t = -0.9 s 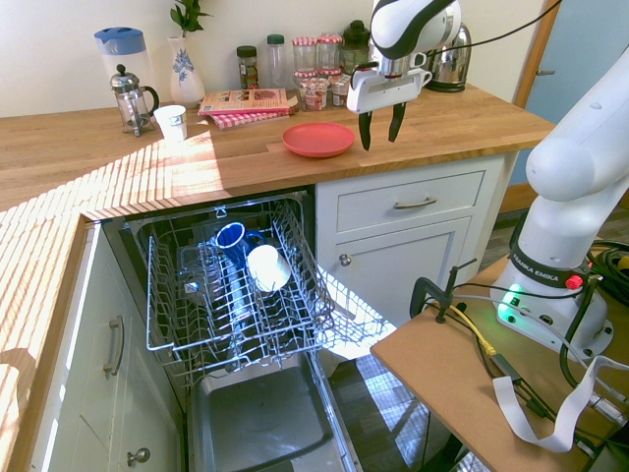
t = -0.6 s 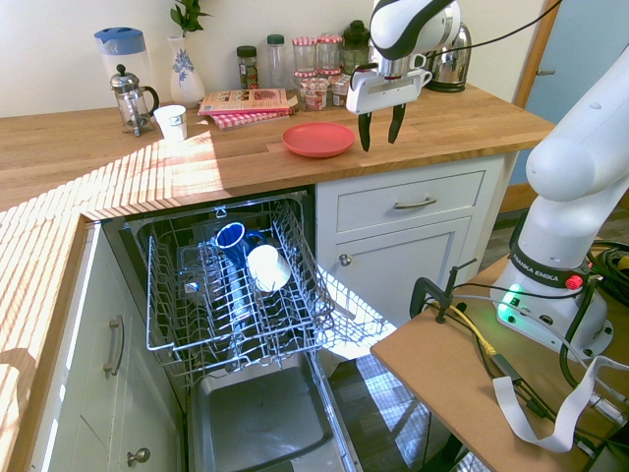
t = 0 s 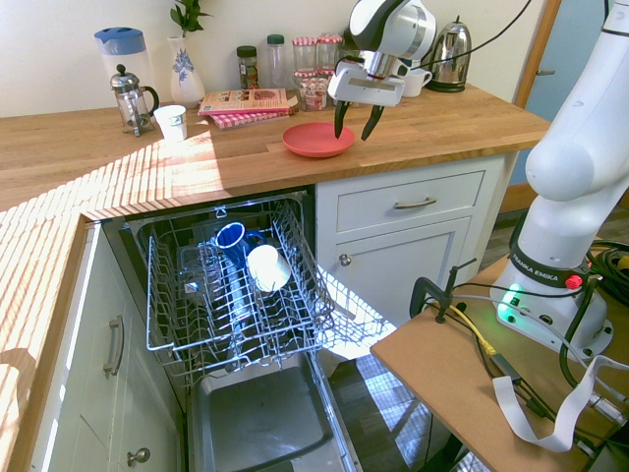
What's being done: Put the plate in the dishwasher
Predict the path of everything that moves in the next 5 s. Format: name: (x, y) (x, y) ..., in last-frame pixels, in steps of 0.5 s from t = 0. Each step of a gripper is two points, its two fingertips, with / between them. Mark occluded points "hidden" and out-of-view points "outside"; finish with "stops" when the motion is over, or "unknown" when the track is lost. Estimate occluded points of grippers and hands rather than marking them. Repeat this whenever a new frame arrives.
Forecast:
red plate: (318, 140) (318, 140) (312, 141) (306, 142) (284, 163) (254, 193) (224, 223) (213, 253) (211, 283) (221, 305) (234, 314)
gripper: (362, 137)/(337, 134) (352, 138)/(327, 133) (344, 138)/(328, 134) (338, 138)/(332, 136) (335, 133)/(335, 133) (285, 60)/(285, 60) (223, 161)/(223, 161) (196, 233)/(196, 233) (198, 252)/(198, 252) (213, 279)/(213, 279) (225, 272)/(225, 277)

